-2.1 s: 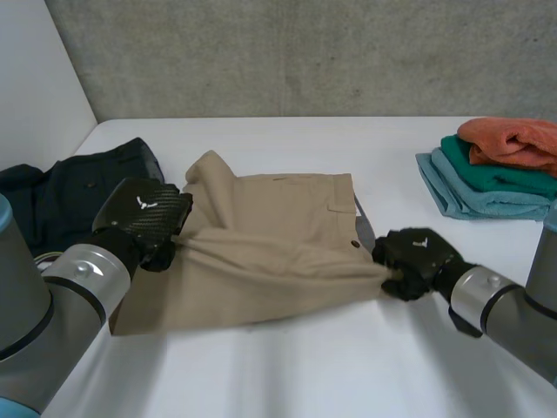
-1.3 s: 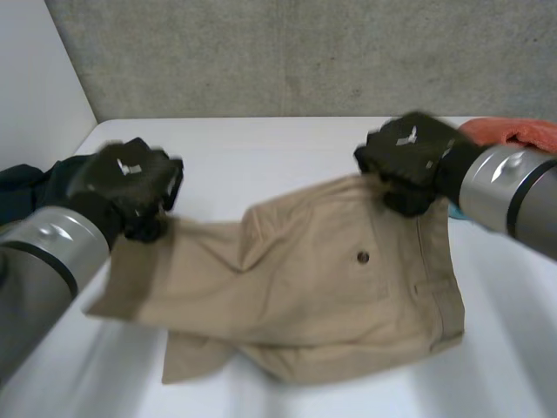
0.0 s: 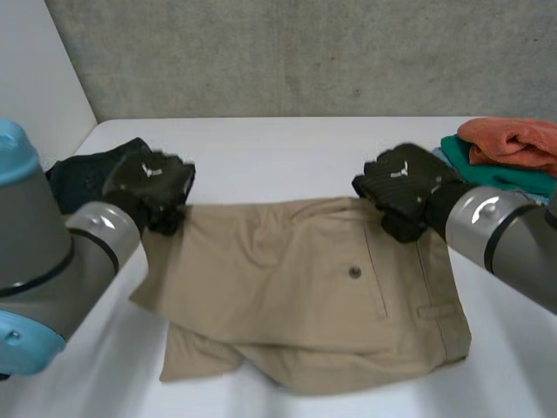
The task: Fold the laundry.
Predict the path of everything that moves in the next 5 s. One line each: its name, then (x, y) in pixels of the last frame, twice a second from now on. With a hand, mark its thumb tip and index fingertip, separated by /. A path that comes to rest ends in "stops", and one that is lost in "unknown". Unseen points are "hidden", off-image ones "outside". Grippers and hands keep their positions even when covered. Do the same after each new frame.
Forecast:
khaki shorts: (305, 289) (315, 57) (294, 202) (307, 267) (307, 222) (299, 210) (291, 214) (300, 292) (296, 310) (294, 308) (287, 306)
left robot hand: (178, 221) hidden (191, 233) (154, 331) (168, 186) (173, 193) (173, 253) (176, 368) (189, 255) (221, 235) (202, 247)
right robot hand: (386, 223)/(359, 190) outside (383, 232)/(360, 197) (419, 326)/(387, 300) (415, 194)/(393, 173) (400, 198)/(380, 176) (384, 249)/(364, 225) (410, 367)/(393, 347) (414, 371)/(387, 345) (411, 362)/(382, 334) (411, 361)/(382, 334)

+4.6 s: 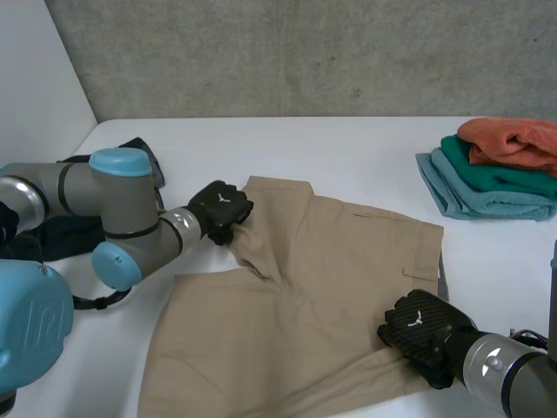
khaki shorts: (294, 308) (285, 305) (280, 301) (281, 295) (285, 290) (299, 310) (309, 312) (314, 293) (319, 274) (337, 274) (359, 279)
left robot hand: (229, 239) (195, 249) (170, 291) (170, 377) (180, 394) (170, 384) (170, 362) (184, 327) (199, 293) (196, 284) (190, 283)
right robot hand: (411, 361)/(382, 334) (411, 361)/(382, 334) (403, 350)/(376, 321) (395, 323)/(376, 291) (403, 316)/(388, 283) (439, 362)/(416, 332) (457, 378)/(431, 348) (450, 356)/(428, 321) (443, 334)/(425, 294) (403, 307)/(382, 274) (355, 280)/(329, 254)

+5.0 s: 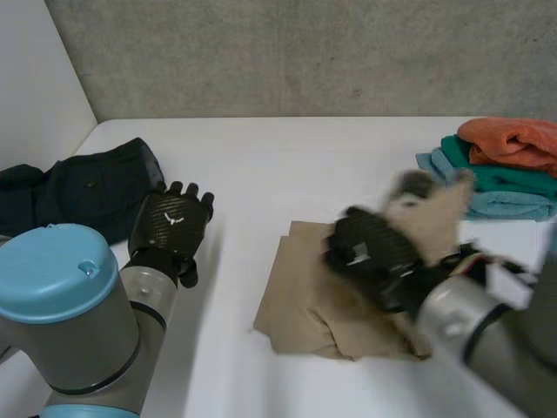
khaki shorts: (359, 279) (346, 287) (336, 294) (336, 294) (335, 294) (332, 290) (330, 288) (330, 290) (334, 278) (361, 211) (435, 132)
left robot hand: (190, 283) (240, 304) (276, 317) (248, 300) (234, 314) (233, 316) (232, 318) (231, 320) (230, 322) (222, 318) (209, 308)
right robot hand: (355, 280)/(329, 254) (379, 303)/(355, 252) (402, 321)/(377, 248) (419, 323)/(384, 235) (389, 357)/(353, 285) (384, 330)/(352, 281) (385, 329)/(351, 279) (386, 346)/(347, 281) (386, 310)/(353, 263) (401, 208)/(375, 174) (466, 135)/(451, 103)

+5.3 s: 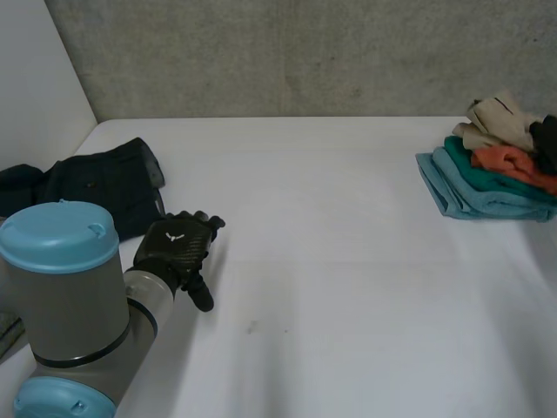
khaki shorts: (503, 127) (494, 125) (496, 135) (505, 138) stops
dark navy shorts: (77, 204) (77, 204) (77, 204) (77, 204) (77, 204) (77, 204) (77, 204) (77, 204) (119, 221) (162, 237) (205, 254)
left robot hand: (206, 307) (208, 308) (209, 312) (209, 310) (183, 282) (61, 181) (54, 202) (139, 174) (193, 208) (247, 241) (300, 274)
right robot hand: (540, 162)/(531, 131) (540, 125)/(529, 91) (533, 152)/(524, 118) (553, 165)/(533, 105) outside (312, 296)/(283, 213) (331, 336)/(293, 256) (357, 307)/(326, 228) (376, 287)/(349, 207) (396, 267)/(372, 186) (415, 246)/(395, 165)

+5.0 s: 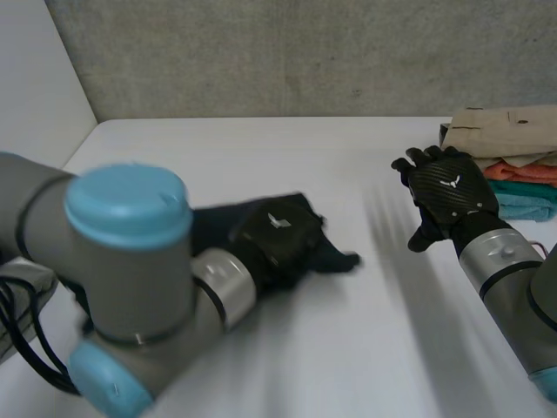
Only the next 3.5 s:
dark navy shorts: (205, 254) (230, 309) (226, 309) (229, 308) (241, 302) (248, 246) (252, 96) (300, 270)
left robot hand: (300, 274) (215, 302) (119, 314) (112, 284) (131, 278) (122, 179) hidden (132, 155)
right robot hand: (415, 246)/(395, 165) (400, 281)/(369, 200) (369, 326)/(328, 246) (306, 249)/(276, 206) (312, 230)/(292, 198) (319, 172)/(299, 139) (396, 39)/(376, 4) (366, 157)/(343, 118)

